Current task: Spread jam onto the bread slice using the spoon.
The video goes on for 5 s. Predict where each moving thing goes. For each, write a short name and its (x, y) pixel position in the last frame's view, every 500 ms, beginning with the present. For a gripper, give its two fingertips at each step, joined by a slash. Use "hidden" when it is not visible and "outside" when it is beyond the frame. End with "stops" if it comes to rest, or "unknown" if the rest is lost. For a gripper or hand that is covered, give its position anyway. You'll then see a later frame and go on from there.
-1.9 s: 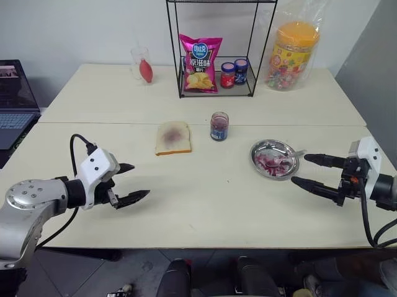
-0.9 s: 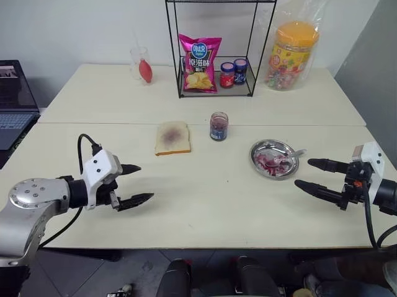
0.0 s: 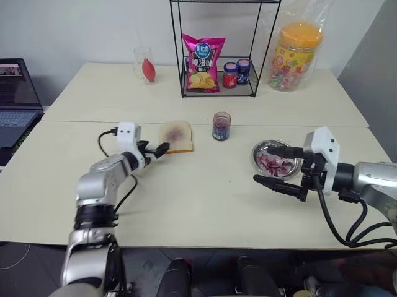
bread slice: (176, 137) (171, 138) (173, 138) (174, 137) (172, 156) (196, 182) (200, 190) (200, 191) (200, 192) (196, 192) (194, 192)
left gripper: (169, 144)/(150, 142) (173, 134)/(158, 144) (168, 136)/(160, 142) (164, 138)/(163, 141) (162, 152)/(160, 156) (185, 177)/(182, 179) (189, 187)/(186, 191) (177, 188)/(161, 189) (196, 178)/(183, 152) (213, 185)/(208, 148) (215, 191)/(214, 154)
right gripper: (253, 177)/(267, 150) (249, 174)/(262, 146) (249, 173)/(263, 145) (249, 173)/(263, 145) (252, 178)/(265, 149) (259, 208)/(266, 176) (262, 217)/(267, 184) (263, 216)/(268, 182) (262, 169)/(281, 145) (295, 144)/(317, 146) (303, 141)/(319, 150)

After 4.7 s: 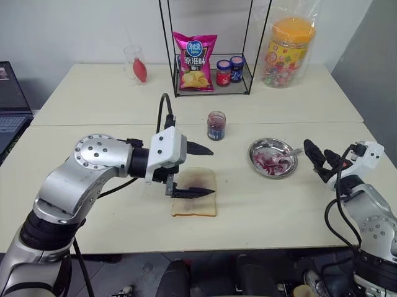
metal spoon: (282, 157) (282, 157) (282, 157) (282, 155) (264, 126) (246, 97) (228, 103) (221, 110) (216, 116) (216, 115) (215, 113)
left gripper: (215, 191)/(214, 153) (215, 191)/(213, 154) (214, 190)/(213, 154) (213, 190)/(212, 154) (198, 170)/(188, 142) (182, 151)/(163, 130) (181, 152)/(161, 131) (181, 153)/(162, 132) (183, 153)/(163, 133) (184, 151)/(163, 131) (184, 148)/(163, 130)
right gripper: (305, 140)/(325, 150) (301, 142)/(315, 150) (297, 143)/(305, 149) (295, 143)/(297, 147) (278, 106)/(279, 111) (261, 69)/(262, 74) (235, 78)/(237, 83) (223, 91)/(226, 93) (212, 103)/(215, 103) (215, 100)/(218, 101) (218, 97)/(221, 99)

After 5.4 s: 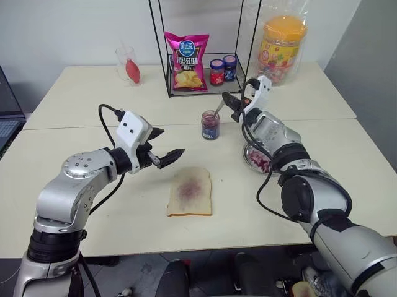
metal spoon: (216, 111) (216, 108) (216, 106) (216, 106) (218, 105) (221, 102) (218, 104) (197, 128) (181, 180) (187, 174) (190, 165)
left gripper: (185, 149)/(164, 131) (185, 149)/(165, 130) (185, 149)/(165, 131) (185, 150)/(166, 131) (185, 149)/(166, 130) (185, 148)/(166, 129) (180, 157)/(162, 135) (165, 190)/(148, 165) (163, 217)/(145, 191) (171, 216)/(154, 189) (171, 219)/(154, 192)
right gripper: (223, 93)/(225, 97) (224, 88)/(225, 92) (224, 85)/(225, 90) (225, 86)/(226, 90) (228, 85)/(230, 90) (233, 82)/(234, 87) (230, 83)/(231, 87) (205, 102)/(206, 106) (176, 160)/(179, 161) (179, 158)/(182, 159) (182, 152)/(185, 150)

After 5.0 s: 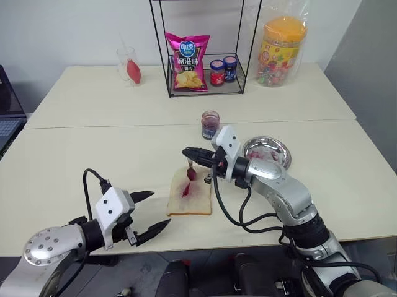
metal spoon: (190, 165) (190, 162) (188, 173) (196, 177) (202, 166) (189, 169) (198, 177) (201, 171) (190, 178) (200, 184) (205, 158)
left gripper: (171, 219)/(154, 192) (171, 215)/(154, 190) (171, 215)/(154, 189) (170, 221)/(154, 195) (171, 217)/(155, 191) (172, 216)/(157, 190) (172, 217)/(158, 191) (172, 217)/(157, 191) (172, 218)/(157, 192) (171, 216)/(156, 190) (176, 196)/(161, 169)
right gripper: (182, 152)/(185, 150) (186, 142)/(189, 143) (187, 151)/(189, 152) (199, 154)/(201, 157) (208, 144)/(210, 148) (195, 145)/(197, 149) (205, 156)/(207, 159) (208, 148)/(209, 152) (198, 156)/(199, 159) (205, 161)/(206, 163) (213, 133)/(215, 137)

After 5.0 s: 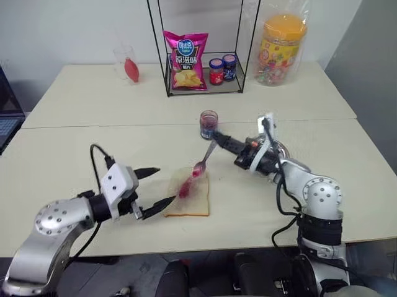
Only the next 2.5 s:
metal spoon: (205, 158) (270, 123) (285, 139) (281, 147) (281, 151) (282, 151)
left gripper: (176, 196)/(161, 169) (219, 173)/(207, 142) (244, 168)/(231, 140) (255, 168)/(242, 140) stops
right gripper: (213, 133)/(215, 137) (286, 100)/(287, 106) (300, 123)/(300, 128) (291, 132)/(297, 138) (283, 134)/(300, 142) (280, 139)/(304, 139)

